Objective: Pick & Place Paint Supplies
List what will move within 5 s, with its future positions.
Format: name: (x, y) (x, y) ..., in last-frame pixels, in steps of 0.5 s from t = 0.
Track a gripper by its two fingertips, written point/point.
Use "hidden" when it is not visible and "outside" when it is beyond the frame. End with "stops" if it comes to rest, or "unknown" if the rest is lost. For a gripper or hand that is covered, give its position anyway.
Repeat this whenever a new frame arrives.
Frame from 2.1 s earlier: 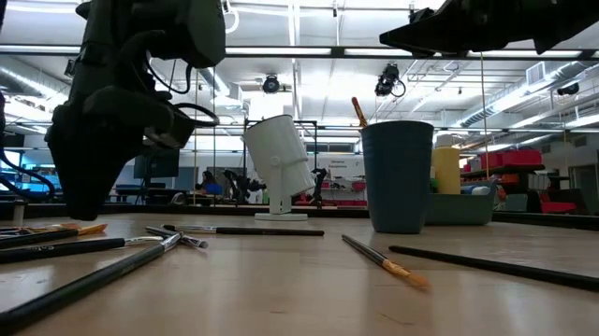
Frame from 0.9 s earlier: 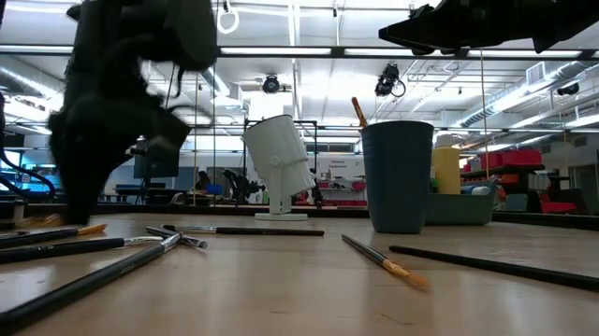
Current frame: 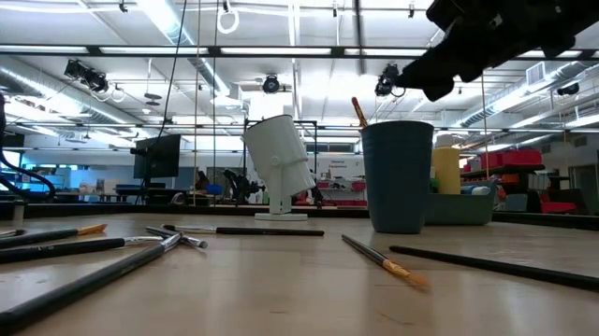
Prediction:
flat paintbrush with orange bristles: (358, 11) (392, 101) (392, 138) (402, 158) (415, 153) stops
black brush with silver ferrule: (243, 231) (243, 231) (243, 231) (243, 231) (243, 231) (243, 231) (243, 231) (243, 231) (243, 231) (249, 200) (287, 113)
black brush with silver ferrule: (175, 236) (175, 236) (175, 236) (175, 236) (175, 236) (175, 236) (175, 236) (175, 236) (160, 232) (162, 232) (165, 231)
robot's left gripper: outside (386, 27)/(387, 27) (385, 62)/(389, 60) (339, 25)/(343, 22) (245, 9)/(244, 5) (220, 91)/(216, 87) (193, 195)/(182, 192) (187, 210)/(176, 210) (182, 237)/(172, 240) (184, 222)/(183, 222) (244, 86)/(243, 88)
robot's right gripper: (402, 74)/(394, 83) (399, 86)/(392, 90) (395, 89)/(390, 92) (390, 78)/(385, 81) (376, 17)/(374, 28) (374, 8)/(372, 21) (373, 7)/(371, 19) (373, 8)/(371, 20) stops

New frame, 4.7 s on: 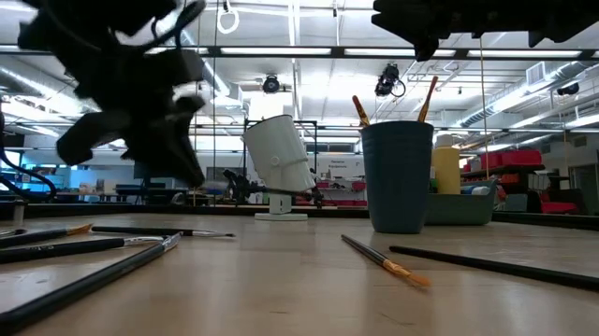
black brush with silver ferrule: (251, 188) (312, 63) (343, 20) (349, 39) (347, 45) (346, 50) (360, 62) (378, 90) (387, 128) (384, 171) (384, 171)
robot's left gripper: (203, 180)/(202, 181) (257, 53)/(256, 54) (298, 5)/(297, 7) (301, 16)/(299, 19) (305, 21)/(302, 26) (306, 16)/(302, 27) outside outside (250, 14)/(251, 12) (226, 97)/(223, 93) (239, 187)/(234, 184)
robot's right gripper: (373, 7)/(371, 20) (371, 12)/(368, 31) (335, 13)/(331, 37) (312, 14)/(308, 40) (310, 29)/(308, 38) (311, 34)/(310, 36) (335, 34)/(335, 35) (350, 71)/(350, 72) (375, 85)/(376, 88) stops

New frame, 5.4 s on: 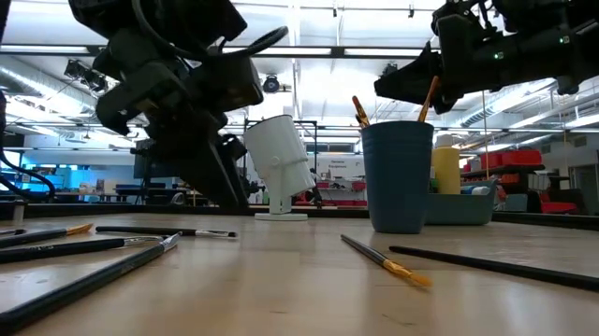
black brush with silver ferrule: (165, 231) (165, 231) (177, 201) (236, 59) (275, 2) (292, 2) (294, 2) (302, 3) (346, 27) (382, 86) (390, 113)
robot's left gripper: (245, 209)/(234, 206) (236, 239)/(226, 237) (236, 236)/(235, 236) (301, 26)/(301, 25) outside outside outside outside outside outside outside
robot's right gripper: (373, 86)/(376, 91) (373, 89)/(375, 94) (373, 90)/(375, 95) outside/(380, 3) outside outside outside outside outside (362, 80)/(363, 81) (379, 112)/(379, 115)

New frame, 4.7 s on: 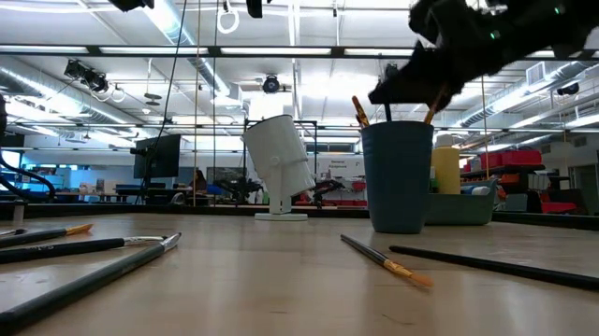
black brush with silver ferrule: (387, 111) (391, 114) (403, 145) (412, 167) stops
black brush with dark bristles: (3, 234) (3, 234) (3, 234) (3, 234) (3, 234) (3, 228) (3, 222) (50, 182) (191, 74) (288, 3) (297, 5)
robot's left gripper: outside outside (312, 30)/(313, 26) (184, 159)/(186, 153) (68, 176)/(74, 170) (24, 218)/(29, 216) outside (92, 157)/(93, 157) (243, 5)/(244, 5) outside outside
robot's right gripper: (369, 99)/(369, 100) (375, 100)/(375, 104) (356, 53)/(357, 60) (334, 6)/(337, 14) (333, 18)/(336, 24) (332, 11)/(336, 16) outside/(339, 1) outside outside outside outside

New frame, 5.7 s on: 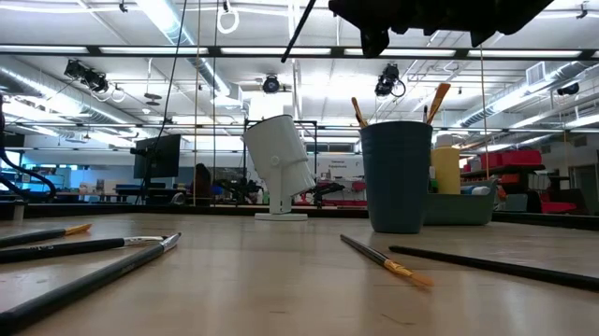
black brush with dark bristles: (310, 7) (322, 10) (334, 14) (377, 55) (397, 103) (398, 146) (399, 171) hidden hidden hidden hidden
black paintbrush with gold tip: (31, 238) (31, 238) (31, 238) (31, 238) (31, 238) (31, 238) (31, 238) (31, 238) (30, 238) (31, 238) (78, 217)
robot's left gripper: outside outside outside outside (333, 16)/(335, 14) (325, 38)/(326, 37) (277, 113)/(279, 111) (147, 169)/(153, 166) (84, 234)/(93, 233) (88, 235)/(89, 235) (159, 189)/(159, 188)
robot's right gripper: outside/(330, 5) outside outside outside/(352, 1) (381, 77)/(380, 78) (377, 132)/(375, 134) (372, 135)/(369, 139) (353, 78)/(351, 85) (350, 65)/(348, 70) stops

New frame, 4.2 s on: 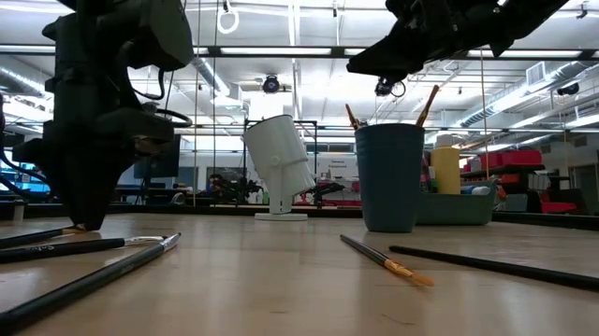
black paintbrush with gold tip: (30, 238) (32, 237) (123, 196) (170, 206) (199, 232) (199, 232) (207, 218) (226, 181) (245, 145) (280, 42) (284, 44)
robot's left gripper: (84, 234)/(92, 234) (98, 230)/(98, 230) (205, 142)/(205, 142) (245, 96)/(246, 95) (257, 146)/(262, 138) (265, 197)/(272, 190) (277, 228)/(285, 224) (277, 234)/(278, 233) (299, 105)/(299, 105) outside outside
robot's right gripper: (350, 63)/(347, 68) (350, 63)/(347, 68) (347, 56)/(345, 61) (339, 54)/(335, 62) (336, 51)/(333, 60) (334, 44)/(331, 53) (335, 47)/(332, 56) (335, 47)/(332, 56) (334, 44)/(331, 53) (317, 20)/(315, 33) (315, 2)/(311, 17)

